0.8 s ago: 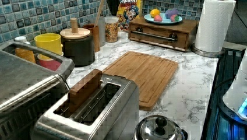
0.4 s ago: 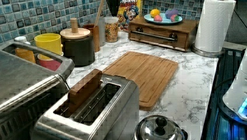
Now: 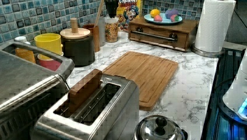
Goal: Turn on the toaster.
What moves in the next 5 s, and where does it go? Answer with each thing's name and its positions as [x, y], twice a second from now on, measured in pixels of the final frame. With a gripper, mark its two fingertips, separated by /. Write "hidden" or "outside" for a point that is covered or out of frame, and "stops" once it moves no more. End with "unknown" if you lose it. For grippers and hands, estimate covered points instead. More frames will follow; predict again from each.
brown toast slice: [85, 95] [85, 95] [85, 95] [85, 95] [85, 95] [85, 95] [85, 95] [85, 95] [85, 97] [84, 105] [83, 109]
black robot gripper: [112, 18]/[113, 17] [110, 26]/[112, 25] [108, 34]/[110, 33] [106, 42]/[108, 41] [111, 54]/[113, 53] [117, 67]/[118, 66] [118, 79]/[120, 77] [120, 79]/[122, 78] [120, 81]/[122, 80] [118, 90]/[120, 89] [117, 96]/[119, 94]

